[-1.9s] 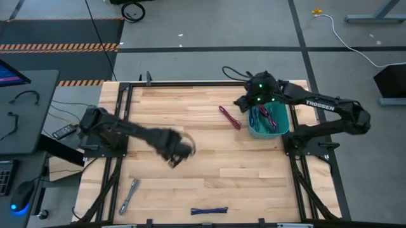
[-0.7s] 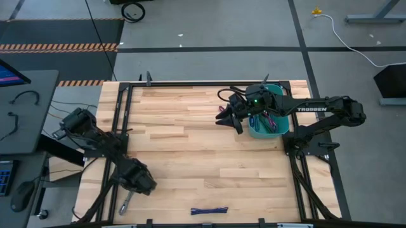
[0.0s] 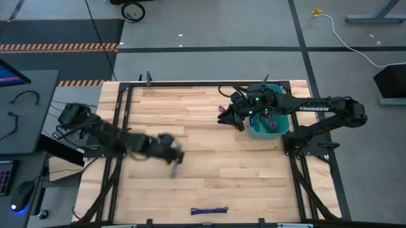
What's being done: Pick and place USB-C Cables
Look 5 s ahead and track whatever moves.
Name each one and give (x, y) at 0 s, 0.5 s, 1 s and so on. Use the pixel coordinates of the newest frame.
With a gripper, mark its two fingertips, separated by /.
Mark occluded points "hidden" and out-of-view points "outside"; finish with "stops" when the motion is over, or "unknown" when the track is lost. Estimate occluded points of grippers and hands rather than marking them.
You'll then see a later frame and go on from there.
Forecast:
gray bundled cable: (176, 161) (210, 109) (211, 106) (213, 103) (214, 100) (219, 99) (240, 107) (261, 115) (269, 118) stops
robot's left gripper: (179, 155)/(179, 155) (212, 104)/(212, 104) (217, 95)/(217, 95) (216, 93)/(217, 93) (218, 93)/(219, 94) (218, 94)/(219, 95) (208, 99)/(211, 104) (200, 114)/(202, 118) (197, 123)/(199, 127) (186, 118)/(188, 122) (178, 120)/(181, 124)
robot's right gripper: (217, 122)/(217, 118) (227, 119)/(227, 115) (218, 112)/(217, 106) (218, 109)/(217, 106) (212, 107)/(212, 106) (215, 104)/(215, 103) (242, 100)/(242, 100) (267, 116)/(268, 116) (267, 117)/(272, 116) (233, 94)/(236, 92) (217, 101)/(220, 99)

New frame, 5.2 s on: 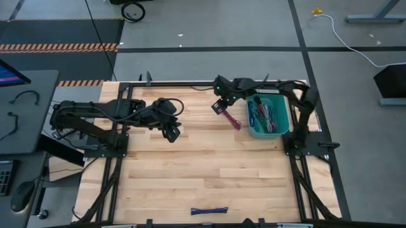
red bundled cable: (230, 118) (230, 116) (233, 106) (256, 96) (262, 102) (258, 117) stops
robot's left gripper: (178, 119)/(181, 123) (178, 119)/(181, 123) (176, 112)/(180, 116) (175, 106)/(179, 109) (176, 105)/(180, 109) (177, 105)/(181, 108) (177, 105)/(181, 109) (176, 109)/(181, 112) (168, 123)/(171, 127) (184, 169)/(182, 175) (188, 174)/(185, 180)
robot's right gripper: (219, 106)/(223, 104) (221, 113)/(224, 111) (219, 96)/(220, 95) (254, 87)/(255, 86) (260, 95)/(261, 95) (253, 107)/(255, 107) (251, 104)/(256, 103) (243, 120)/(245, 117) (229, 173)/(228, 167) (226, 204)/(225, 199) (227, 220)/(226, 213)

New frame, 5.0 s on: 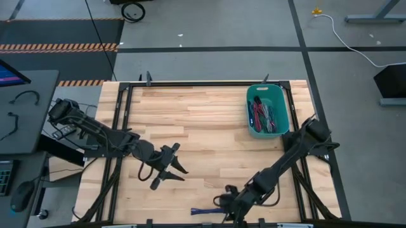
dark blue bundled cable: (209, 210) (209, 210) (212, 206) (229, 174) (256, 135) (267, 120) (265, 118) (261, 117) (257, 117) stops
robot's left gripper: (188, 174)/(185, 180) (188, 171)/(186, 177) (190, 166)/(189, 172) (195, 142)/(195, 147) (195, 119)/(197, 124) (194, 104)/(196, 108) (191, 97)/(194, 100) stops
robot's right gripper: (226, 222)/(225, 215) (215, 220)/(214, 210) (215, 209)/(215, 208) (229, 185)/(230, 184) (259, 136)/(260, 136) (280, 113)/(281, 113) (266, 119)/(267, 119) (258, 113)/(259, 113) (258, 117)/(261, 116) (249, 115)/(252, 114) (261, 130)/(259, 127)

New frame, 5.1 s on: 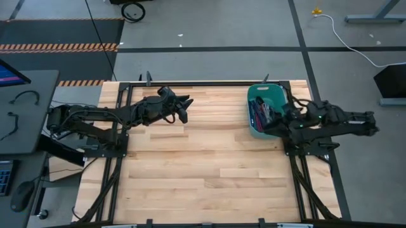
robot's left gripper: (190, 96)/(193, 99) (191, 99)/(194, 101) (193, 101)/(196, 103) (193, 101)/(196, 103) (192, 101)/(195, 103) (195, 105)/(198, 108) (186, 124)/(186, 124) (169, 136)/(169, 136) (166, 136)/(166, 136) (161, 131)/(161, 131) (159, 130)/(159, 130)
robot's right gripper: (264, 132)/(261, 128) (265, 129)/(264, 125) (253, 129)/(253, 125) stops

